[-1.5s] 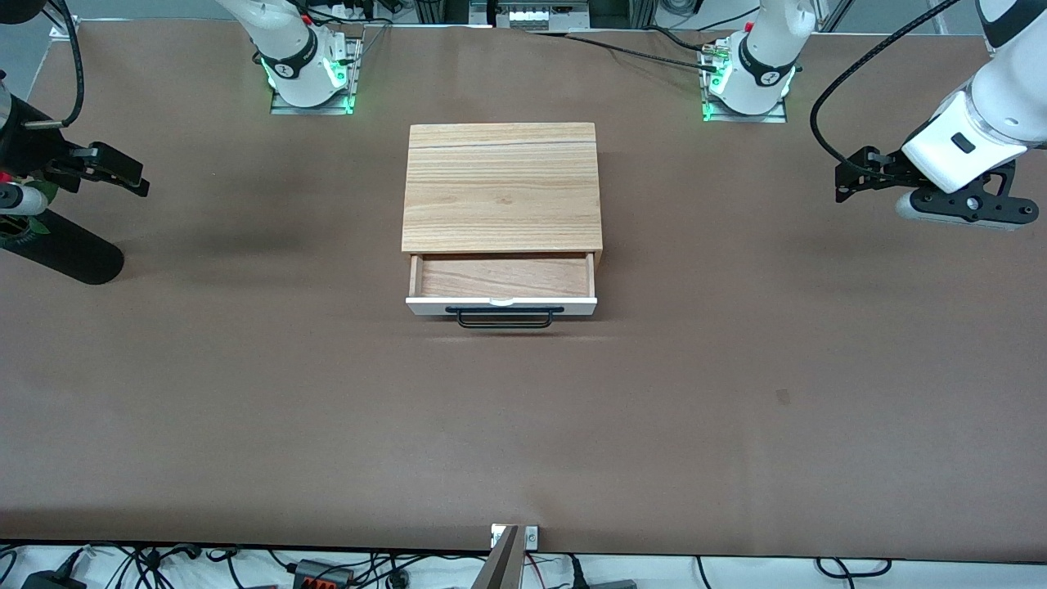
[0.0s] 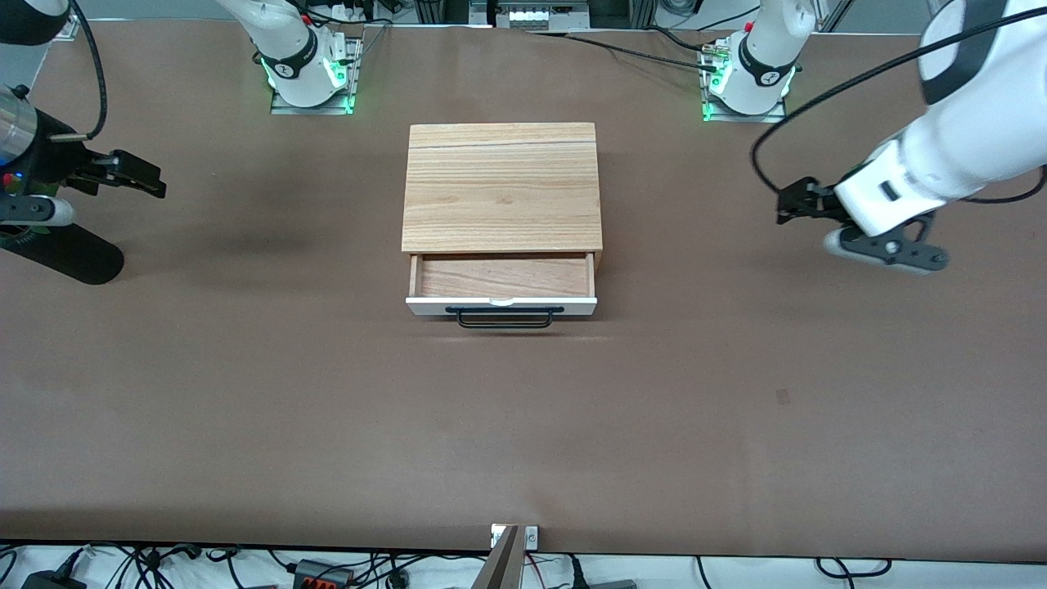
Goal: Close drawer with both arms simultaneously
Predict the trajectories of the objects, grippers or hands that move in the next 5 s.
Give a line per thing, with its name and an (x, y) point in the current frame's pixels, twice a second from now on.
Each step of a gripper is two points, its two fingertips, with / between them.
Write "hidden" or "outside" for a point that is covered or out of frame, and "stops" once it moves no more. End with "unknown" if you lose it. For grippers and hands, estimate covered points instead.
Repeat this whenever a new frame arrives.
white-front drawer with black handle: (502, 285) (502, 285) (502, 285) (502, 285) (502, 285) (502, 285) (502, 278) (502, 271) stops
robot's left gripper: (778, 219)/(836, 232) (692, 241)/(746, 261) (631, 288)/(680, 311) (594, 331)/(642, 355) (581, 339)/(626, 359) (577, 322)/(620, 343) (571, 297)/(612, 317) (567, 281)/(608, 302) (568, 271)/(608, 292) (570, 261)/(610, 282) (590, 289)/(632, 308)
robot's right gripper: (100, 190)/(161, 192) (167, 220)/(225, 215) (261, 322)/(313, 312) (359, 362)/(401, 356) (406, 354)/(447, 350) (413, 343)/(453, 339) (414, 335)/(455, 331) (426, 313)/(466, 308) (425, 293)/(464, 287) (423, 292)/(463, 286) (405, 300)/(448, 291)

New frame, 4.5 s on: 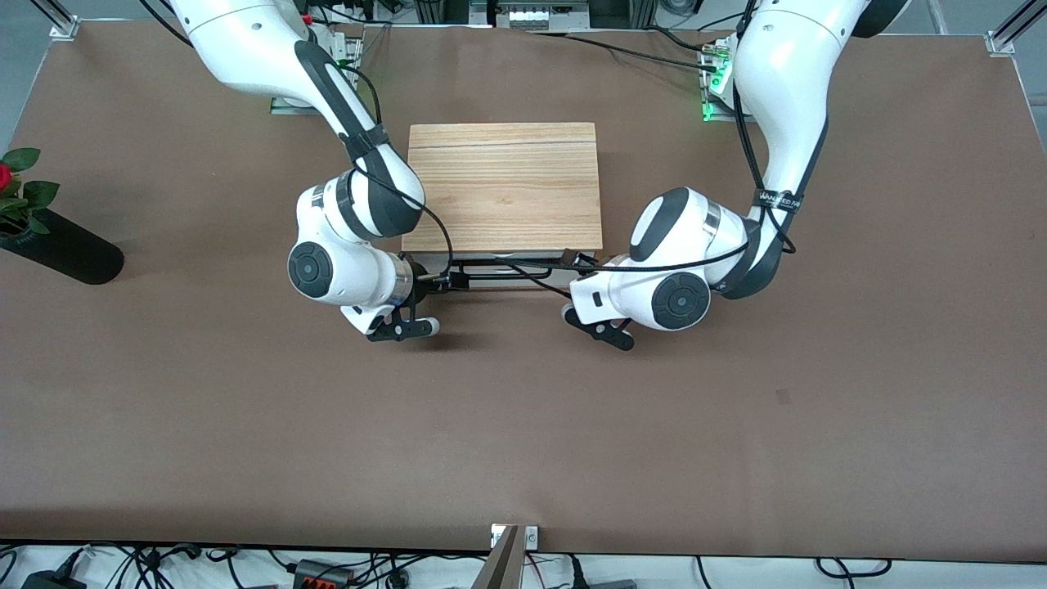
robot's left gripper: (570, 261)/(610, 282) (586, 287)/(628, 306) (648, 311)/(695, 328) (794, 296)/(841, 322) (842, 255)/(894, 284) (849, 204)/(914, 226) (827, 170)/(891, 187) (821, 175)/(884, 186) stops
robot's right gripper: (423, 292)/(463, 286) (407, 299)/(450, 290) (303, 306)/(354, 300) (176, 225)/(239, 224) (88, 215)/(159, 223) (94, 198)/(161, 202) (64, 187)/(125, 195) (98, 193)/(161, 196) stops

